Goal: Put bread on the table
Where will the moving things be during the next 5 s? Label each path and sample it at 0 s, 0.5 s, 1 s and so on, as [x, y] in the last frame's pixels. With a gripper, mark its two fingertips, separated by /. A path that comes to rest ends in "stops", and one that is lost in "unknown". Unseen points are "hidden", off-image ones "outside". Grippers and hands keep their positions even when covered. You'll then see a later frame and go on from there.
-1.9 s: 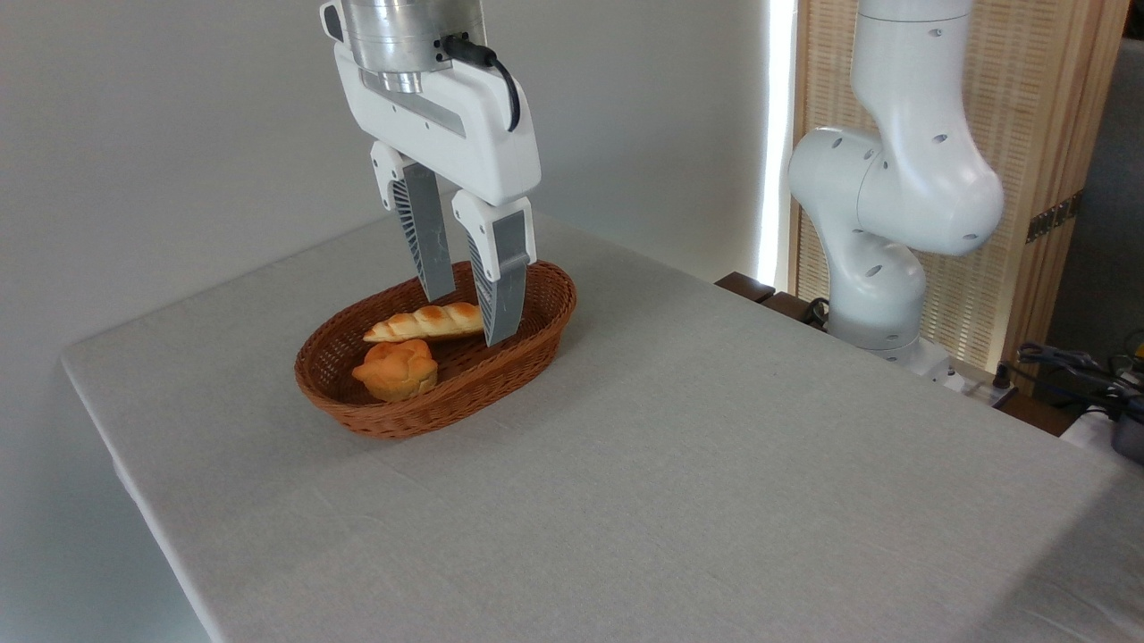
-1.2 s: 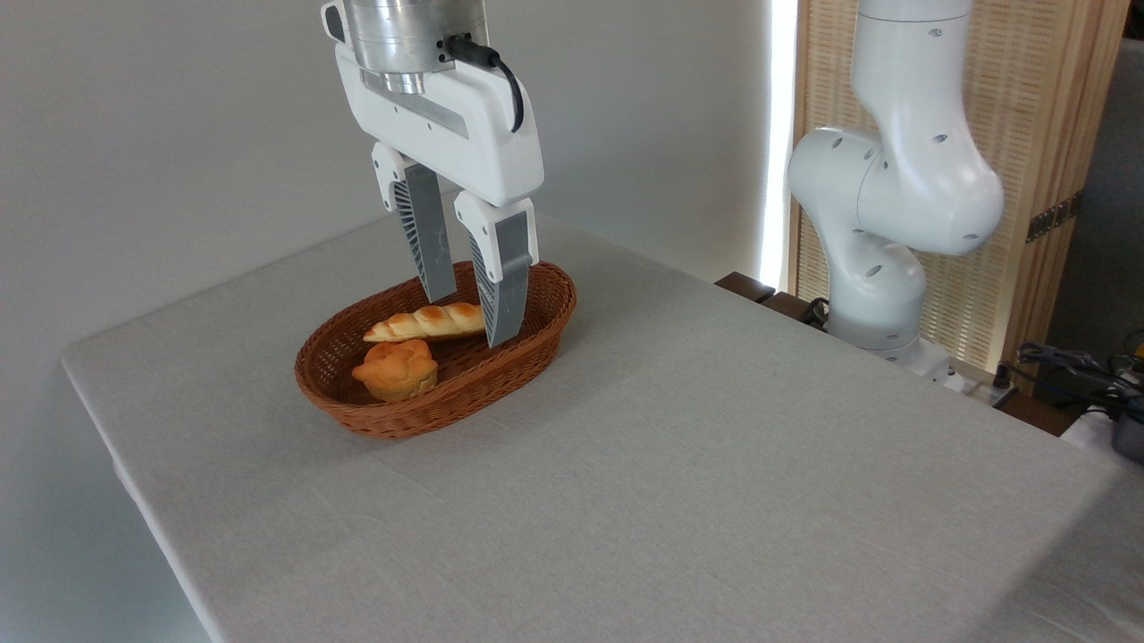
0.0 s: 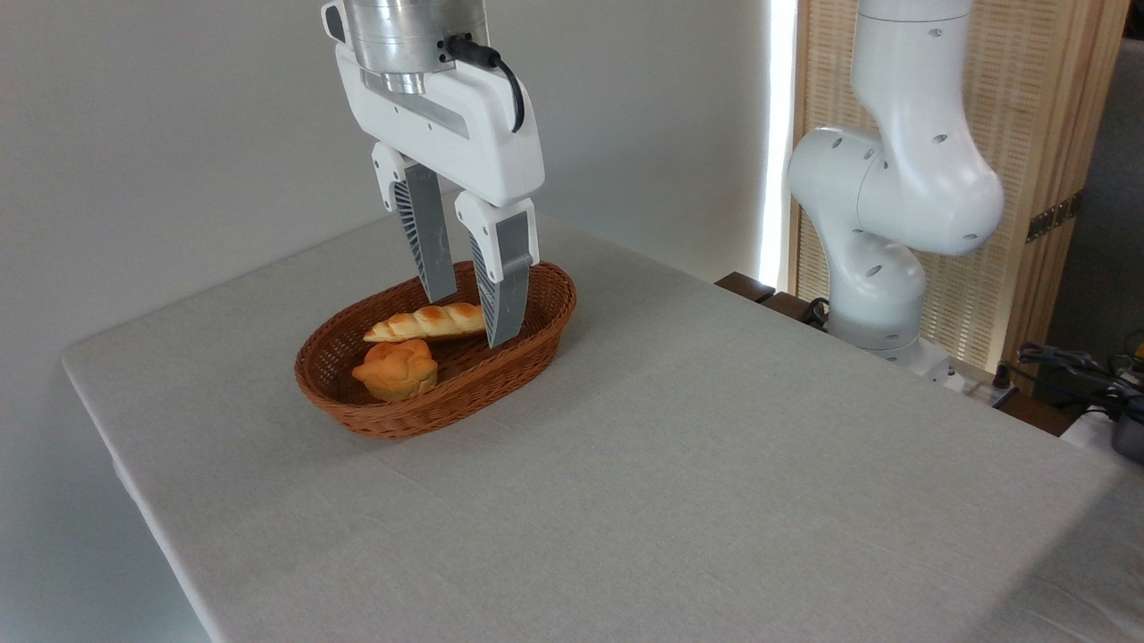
gripper: [500, 341]/[441, 296] [500, 341]/[441, 296] [477, 334]/[435, 294] [453, 326]/[428, 292] [456, 336]/[436, 304] [460, 349]/[441, 316] [458, 352]/[440, 319] [457, 350]/[442, 321] [451, 337]/[445, 325] [437, 317]/[431, 305] [435, 312]/[429, 299]

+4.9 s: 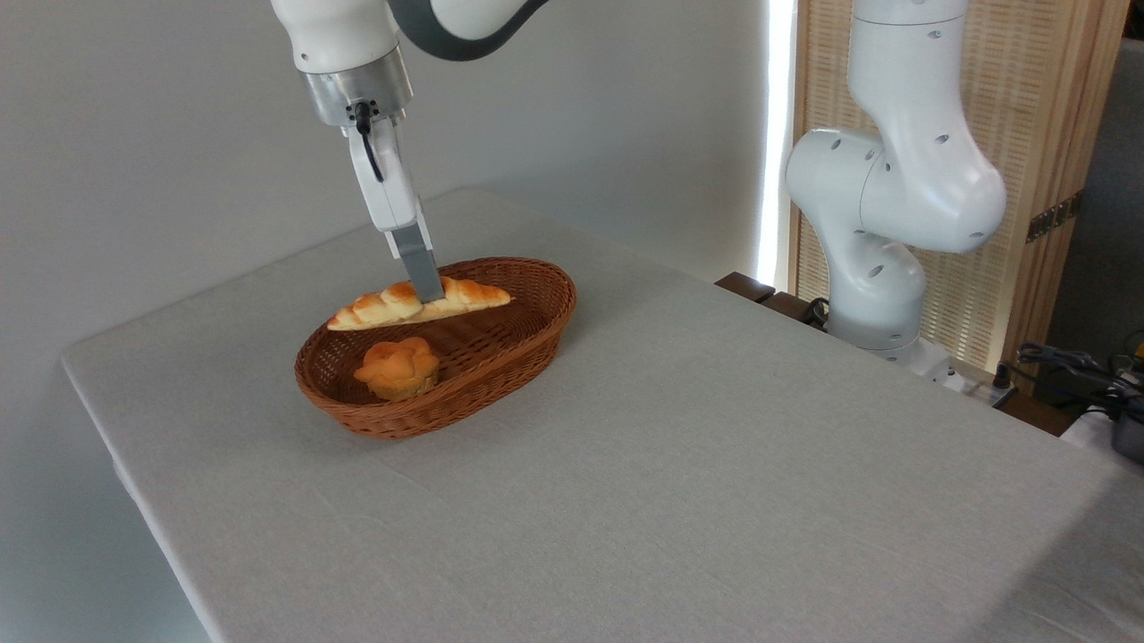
long golden croissant: [420, 302] [438, 359] [456, 416] [474, 464] [484, 491] stops
gripper: [431, 300]/[425, 288] [450, 357]/[443, 343] [470, 414]/[461, 398] [484, 450]/[468, 420] [491, 464]/[463, 415] [493, 462]/[461, 410] [499, 451]/[460, 394] [500, 428]/[456, 370] [500, 398]/[450, 345] [484, 355]/[433, 304] [459, 325]/[406, 281]

